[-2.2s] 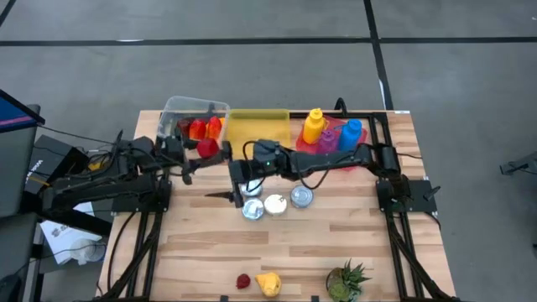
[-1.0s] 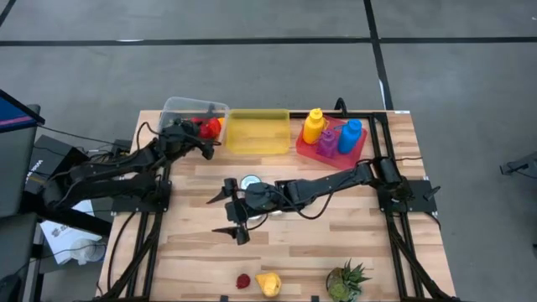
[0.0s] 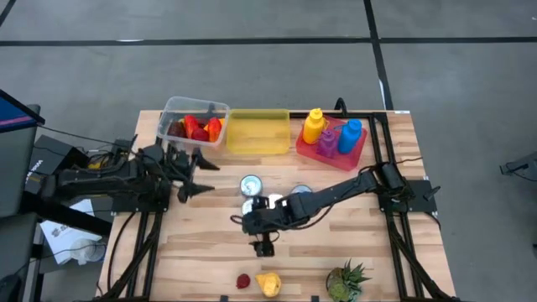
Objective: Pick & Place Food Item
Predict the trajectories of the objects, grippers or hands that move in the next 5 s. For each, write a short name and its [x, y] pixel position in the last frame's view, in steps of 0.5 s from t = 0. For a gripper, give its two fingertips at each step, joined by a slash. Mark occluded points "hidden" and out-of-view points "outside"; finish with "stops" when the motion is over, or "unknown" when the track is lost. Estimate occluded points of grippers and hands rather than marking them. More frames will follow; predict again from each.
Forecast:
yellow pear: [269, 284] [269, 284] [269, 285] [268, 287] [264, 281] [256, 274] [232, 264] [223, 237] [222, 192] [224, 166] [224, 162]
robot's left gripper: [220, 169]/[215, 187] [221, 178]/[215, 195] [222, 178]/[217, 195] [223, 178]/[218, 195] [223, 178]/[219, 195] [223, 177]/[219, 194] [222, 174]/[219, 192] [221, 164]/[220, 183] [215, 153]/[216, 172] [208, 152]/[206, 171] [223, 150]/[223, 167]
robot's right gripper: [250, 246]/[249, 223] [272, 291]/[267, 266] [272, 298]/[268, 274] [272, 299]/[267, 275] [268, 292]/[266, 275] [268, 278]/[266, 263] [244, 265]/[241, 250] [228, 244]/[226, 229] [226, 200]/[227, 186] [226, 174]/[228, 161] [227, 170]/[228, 157]

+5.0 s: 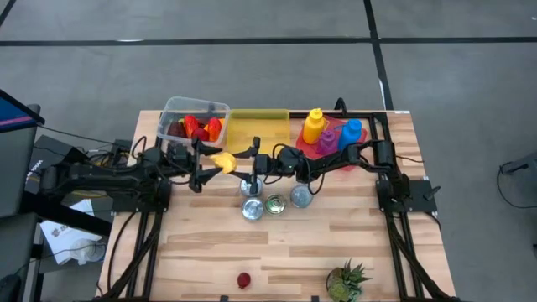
yellow pear: [224, 162] [224, 160] [224, 159] [225, 160] [214, 144] [200, 127] [197, 118] [202, 115] stops
robot's left gripper: [223, 150]/[223, 167] [228, 148]/[229, 160] [228, 150]/[229, 159] [230, 152]/[231, 160] [221, 146]/[223, 154] [198, 116]/[205, 121] [190, 111]/[202, 117] [191, 108]/[206, 117] [228, 157]/[228, 172] [224, 212]/[216, 227] [229, 243]/[218, 259]
robot's right gripper: [227, 170]/[228, 157] [227, 169]/[228, 156] [227, 169]/[229, 153] [228, 176]/[230, 154] [231, 172]/[235, 152] [230, 176]/[233, 155] [230, 176]/[233, 155] [230, 176]/[232, 156] [240, 219]/[234, 198] [256, 226]/[252, 204] [260, 227]/[259, 204]

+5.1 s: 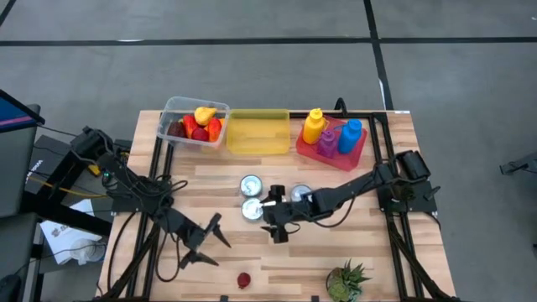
small dark red fruit: [243, 280] [243, 280] [243, 280] [243, 280] [243, 280] [243, 281] [243, 284] [241, 278] [232, 231] [220, 174] [210, 127]
robot's left gripper: [231, 248]/[219, 264] [231, 249]/[218, 268] [243, 266]/[228, 286] [250, 274]/[234, 293] [252, 274]/[238, 290] [248, 278]/[236, 290] [248, 283]/[238, 292] [248, 279]/[240, 287] [243, 227]/[240, 237] [230, 153]/[235, 161] [208, 120]/[215, 125]
robot's right gripper: [261, 227]/[260, 204] [264, 229]/[264, 206] [266, 229]/[267, 207] [267, 229]/[268, 207] [267, 230]/[268, 207] [267, 230]/[268, 207] [267, 230]/[268, 207] [266, 230]/[268, 208] [257, 233]/[259, 209] stops

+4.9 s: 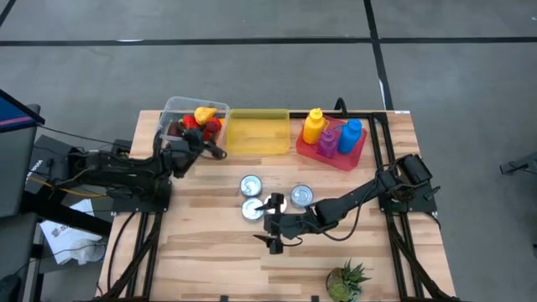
gold-topped tin can: [275, 205] [275, 205] [275, 205] [275, 205] [275, 204] [274, 202] [273, 195] [267, 171] [267, 136] hidden hidden
robot's left gripper: [211, 124]/[218, 129] [201, 116]/[211, 121] [199, 112]/[215, 120] [237, 163]/[236, 179] [233, 193]/[227, 208] [227, 195]/[222, 209] stops
robot's right gripper: [254, 235]/[255, 210] [254, 235]/[255, 210] [254, 235]/[256, 210] [269, 240]/[268, 217] [280, 224]/[278, 205] [279, 213]/[278, 206] [277, 205]/[277, 205] [267, 183]/[267, 183] [265, 142]/[265, 142] [268, 134]/[268, 134] [271, 139]/[271, 139]

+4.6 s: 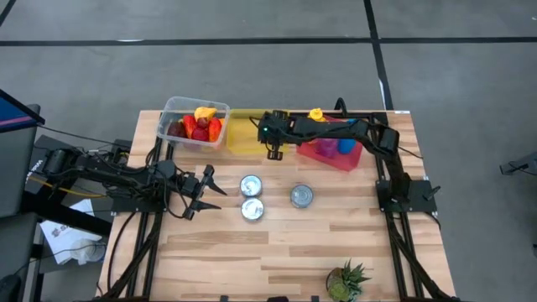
silver tin can: [253, 210] [253, 210] [253, 210] [253, 210] [253, 210] [253, 210] [253, 209] [254, 206] [256, 185] [258, 156] [262, 144]
robot's right gripper: [269, 135]/[269, 135] [270, 138]/[270, 138] [259, 142]/[260, 132] [258, 220]/[254, 208] [265, 229]/[263, 216] [258, 225]/[255, 213] [255, 219]/[255, 218] [258, 220]/[258, 220] [255, 200]/[255, 200] [257, 151]/[257, 151] [263, 136]/[263, 136]

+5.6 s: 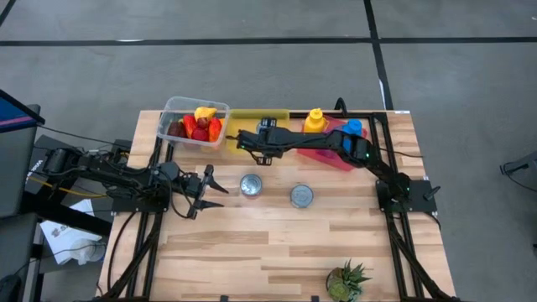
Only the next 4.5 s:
robot's left gripper: [228, 194]/[224, 206] [228, 193]/[224, 205] [225, 184]/[222, 197] [221, 178]/[219, 190] stops
robot's right gripper: [264, 138]/[265, 133] [256, 146]/[258, 134] [244, 213]/[242, 200] [232, 232]/[230, 220] [223, 231]/[221, 221] [215, 230]/[212, 220] [248, 204]/[248, 195] [258, 197]/[255, 187] stops

